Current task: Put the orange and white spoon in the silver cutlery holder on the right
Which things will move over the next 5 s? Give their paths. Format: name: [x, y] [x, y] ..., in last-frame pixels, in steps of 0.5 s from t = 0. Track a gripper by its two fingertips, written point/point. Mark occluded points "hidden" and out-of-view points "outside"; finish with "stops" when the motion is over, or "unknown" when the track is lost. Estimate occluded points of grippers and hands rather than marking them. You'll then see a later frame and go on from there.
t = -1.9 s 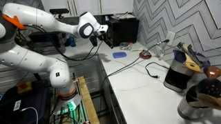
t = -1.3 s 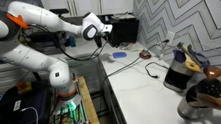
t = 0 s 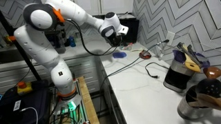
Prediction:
orange and white spoon: [127, 46] [127, 46] [127, 46] [127, 46] [127, 46] [127, 46] [127, 46] [128, 45] [128, 40] [128, 40] [131, 37]
gripper: [126, 46]/[122, 40] [126, 44]/[122, 39] [127, 44]/[124, 39] [129, 44]/[127, 42] [128, 46]/[126, 44] [129, 46]/[127, 45] [129, 46]/[128, 45] [130, 44]/[129, 44] [132, 38]/[132, 37] [130, 40]/[130, 40] [135, 36]/[134, 35]

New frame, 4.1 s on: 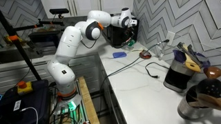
orange and white spoon: [128, 39] [128, 40] [132, 36] [126, 38] [128, 39] [130, 40] [135, 39] [144, 35] [169, 25] [172, 38] [167, 52]
gripper: [132, 38]/[131, 38] [131, 40]/[130, 40] [135, 34]/[134, 34] [129, 37]/[129, 36] [128, 38]/[128, 37] [132, 39]/[133, 39] [129, 41]/[131, 41] [146, 31]/[148, 31] [172, 17]/[174, 17] [181, 29]/[183, 29] [167, 52]/[168, 52]

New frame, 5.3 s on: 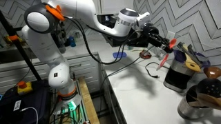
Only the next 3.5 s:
orange and white spoon: [166, 55] [179, 73] [188, 77] [194, 77] [196, 86] [194, 92] [189, 98] [187, 102]
gripper: [171, 51]/[172, 51] [186, 68]/[186, 68] [192, 72]/[192, 71] [199, 72]/[199, 71] [203, 80]/[203, 79] [199, 89]/[199, 88] [197, 93]/[196, 88] [199, 62]/[196, 52]

